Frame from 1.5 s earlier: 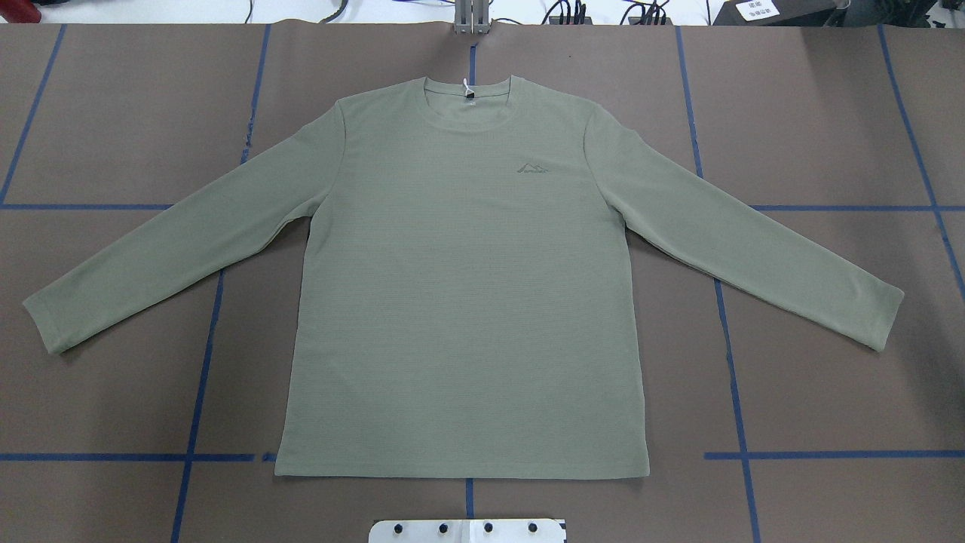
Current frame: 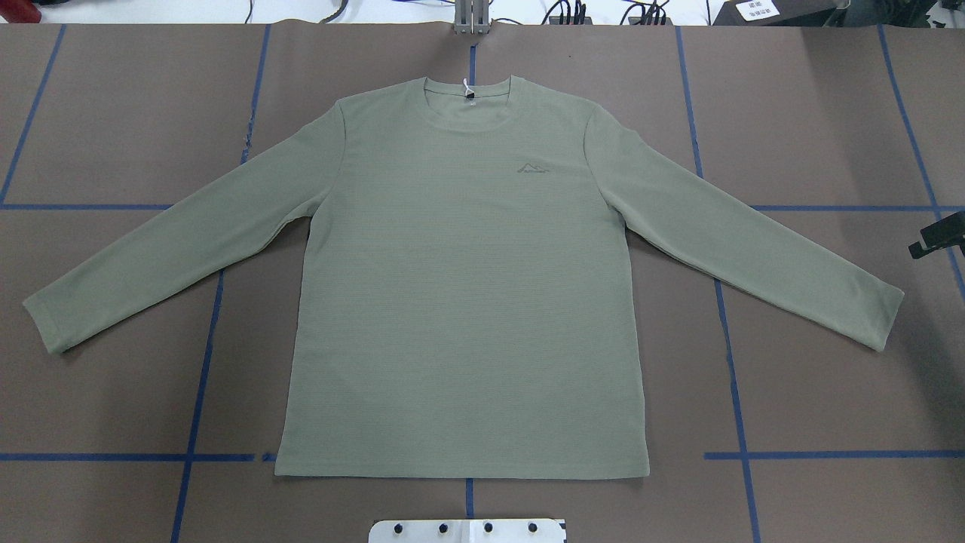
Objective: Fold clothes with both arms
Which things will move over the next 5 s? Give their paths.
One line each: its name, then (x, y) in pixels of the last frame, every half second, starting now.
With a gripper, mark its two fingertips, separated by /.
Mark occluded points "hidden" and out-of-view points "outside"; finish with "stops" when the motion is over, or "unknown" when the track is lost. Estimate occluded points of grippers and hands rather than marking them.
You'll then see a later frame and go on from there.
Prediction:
green long-sleeve shirt: (466, 279) (466, 279) (466, 279) (466, 279) (466, 279) (466, 279) (466, 279) (462, 279) (447, 279) (434, 281) (433, 282)
robot's right gripper: (913, 254)/(961, 253) (882, 273)/(923, 277) (876, 280)/(910, 284) (878, 284)/(908, 288) (882, 289)/(907, 293) (887, 292)/(900, 294) (888, 291)/(889, 291) (816, 247)/(817, 247) (613, 162)/(614, 163) (408, 170)/(409, 170) (333, 198)/(336, 199)

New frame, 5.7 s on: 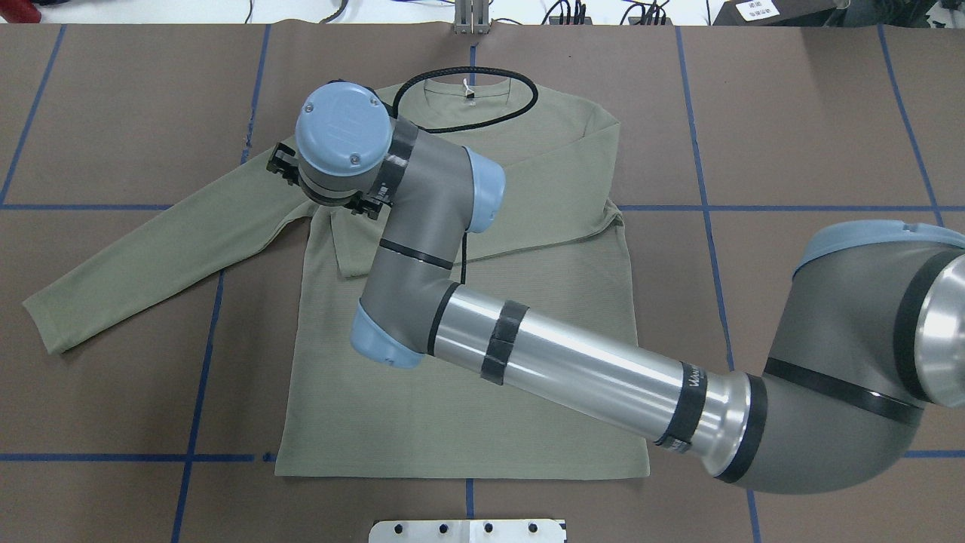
green long-sleeve shirt: (433, 282) (433, 282) (433, 282) (433, 282) (433, 282) (433, 282) (433, 282) (433, 282) (435, 282) (444, 282) (459, 284)
robot's left gripper: outside outside outside/(27, 280) outside/(30, 292) (7, 282)/(44, 294) (9, 286)/(47, 299) (7, 298)/(43, 309) (28, 305)/(44, 310) (54, 303)/(55, 303) (146, 248)/(147, 248) (403, 202)/(404, 201)
robot's right gripper: (301, 181)/(355, 207) (425, 163)/(477, 191) (493, 162)/(543, 190) (501, 160)/(551, 189) (502, 160)/(552, 189) (501, 159)/(552, 188) (511, 163)/(561, 192) (524, 168)/(575, 198) (592, 163)/(641, 192) (751, 170)/(802, 189) (841, 182)/(892, 194)

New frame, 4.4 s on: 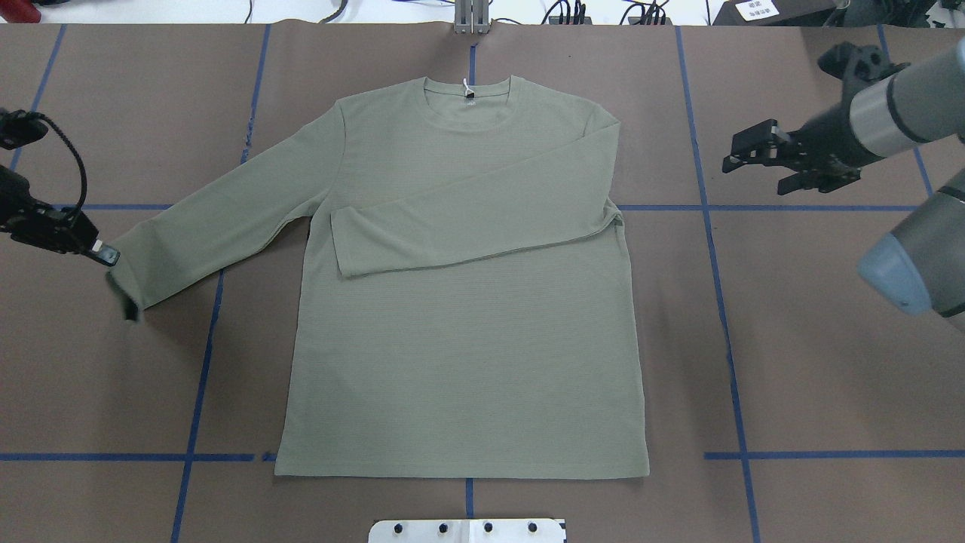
green long-sleeve shirt: (442, 282) (456, 284) (466, 286) stops
robot's left gripper: (124, 260)/(125, 260) (369, 205)/(370, 205) (539, 191)/(539, 191) (592, 188)/(593, 187) (581, 192)/(616, 163) (508, 242)/(556, 210) (409, 269)/(461, 253) (361, 273)/(415, 266) (331, 266)/(385, 259) (324, 265)/(380, 258) (323, 264)/(379, 257)
robot's right gripper: (729, 168)/(779, 188) (837, 181)/(888, 194) (849, 185)/(901, 198) (850, 189)/(902, 201) (837, 194)/(889, 207) (726, 213)/(777, 232) (630, 281)/(681, 308) (595, 367)/(646, 400) (607, 429)/(658, 465) (622, 449)/(671, 483) (624, 459)/(663, 486)

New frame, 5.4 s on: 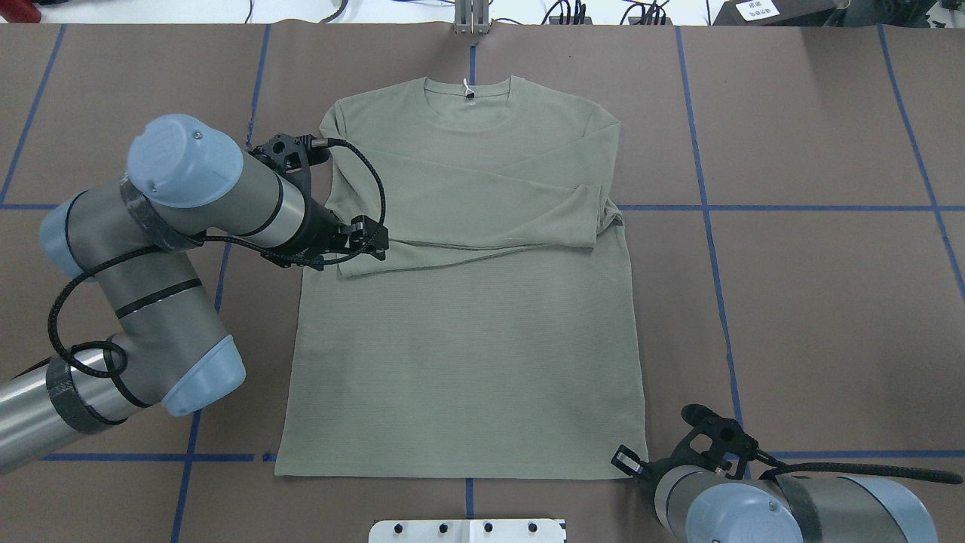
robot's left gripper: (325, 264)/(381, 255) (318, 272)/(374, 259) (304, 331)/(362, 313) (281, 412)/(337, 391) (258, 455)/(309, 435) (267, 481)/(309, 465) (271, 481)/(304, 468) (276, 479)/(300, 470) (290, 474)/(291, 474) (294, 475)/(295, 475) (303, 494)/(304, 493)
robot's right gripper: (634, 467)/(648, 477) (636, 466)/(637, 467) (634, 464)/(635, 465) (635, 458)/(636, 459) (635, 454)/(636, 455) (635, 453)/(636, 455) (635, 453)/(637, 454) (636, 453)/(637, 454) (636, 453)/(638, 454) (644, 452)/(646, 453) (680, 470)/(682, 471)

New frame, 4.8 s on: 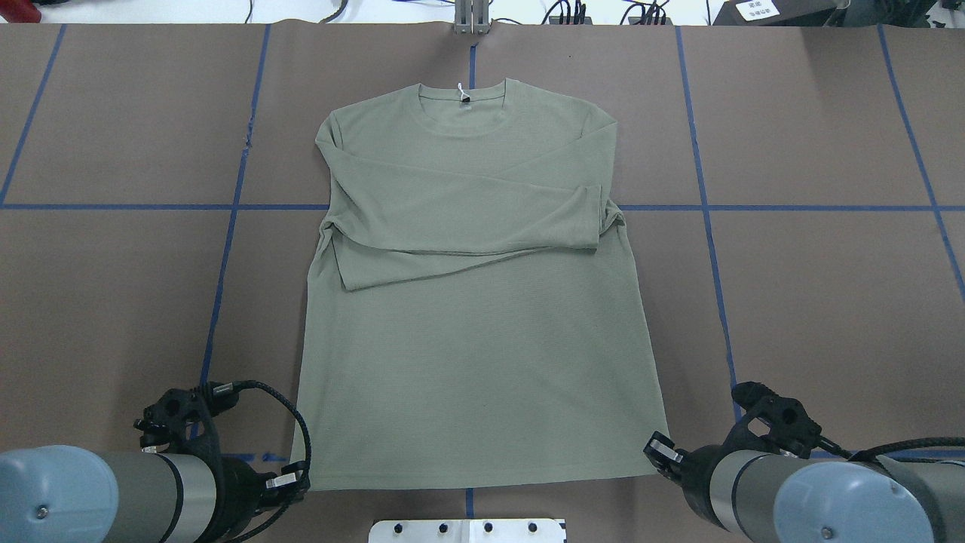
green long-sleeve shirt: (475, 294) (476, 266) (477, 238) (476, 217) (475, 206) (475, 202) (474, 199) stops
robot's left gripper: (298, 490)/(299, 490) (312, 476)/(312, 476) (320, 321)/(321, 321) (317, 204)/(318, 204) (323, 168)/(324, 168) (322, 166)/(323, 166) (318, 159)/(318, 159) (316, 146)/(317, 145) (310, 134)/(311, 134) (304, 136)/(317, 130) (300, 138)/(324, 128)
robot's right gripper: (666, 466)/(667, 467) (688, 449)/(690, 450) (641, 315)/(643, 316) (628, 193)/(630, 194) (621, 146)/(622, 146) (620, 140)/(621, 141) (622, 129)/(623, 130) (619, 124)/(620, 125) (620, 126)/(621, 127) (613, 123)/(621, 128) (604, 123)/(630, 144)

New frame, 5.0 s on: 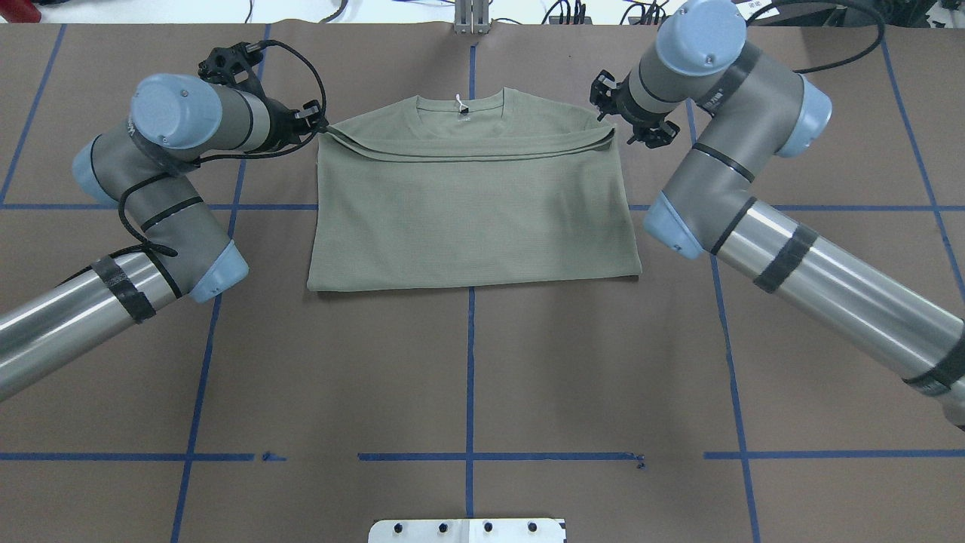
green long-sleeve shirt: (473, 193) (473, 193) (473, 193) (473, 193) (473, 193) (472, 193) (492, 214) (542, 290) (571, 340) (574, 351) (576, 356)
robot's left gripper: (300, 138)/(324, 128) (298, 135)/(322, 124) (297, 133)/(321, 122) (298, 131)/(322, 120) (297, 131)/(321, 120) (297, 131)/(321, 120) (299, 133)/(323, 122) (304, 154)/(328, 143) (323, 191)/(348, 177) (347, 278)/(376, 258) (362, 330)/(393, 310)
robot's right gripper: (603, 121)/(629, 141) (613, 201)/(642, 229) (618, 256)/(648, 283) (621, 262)/(648, 286) (624, 258)/(645, 277) (635, 260)/(636, 261) (653, 278)/(654, 279) (673, 431)/(675, 432) outside (651, 502)/outside (635, 393)/(686, 443)

